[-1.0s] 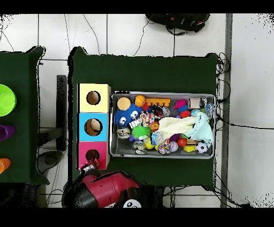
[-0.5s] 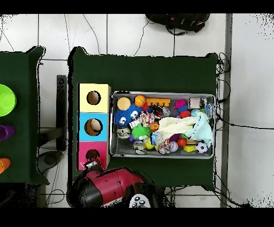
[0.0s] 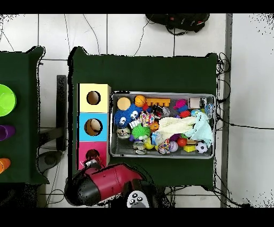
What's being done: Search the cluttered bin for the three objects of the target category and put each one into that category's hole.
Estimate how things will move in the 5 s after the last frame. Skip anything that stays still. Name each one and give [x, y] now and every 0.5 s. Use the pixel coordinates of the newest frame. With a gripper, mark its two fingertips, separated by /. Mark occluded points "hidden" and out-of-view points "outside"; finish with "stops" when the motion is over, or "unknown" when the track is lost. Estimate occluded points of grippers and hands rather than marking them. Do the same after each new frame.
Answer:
gripper: [99, 162]/[99, 163] [95, 157]/[96, 159] [96, 152]/[97, 153] [95, 151]/[98, 157] [95, 151]/[98, 157] [95, 152]/[98, 158] [97, 151]/[100, 159] [94, 149]/[98, 158] [107, 145]/[110, 154] [141, 145]/[144, 153] [149, 131]/[154, 138]

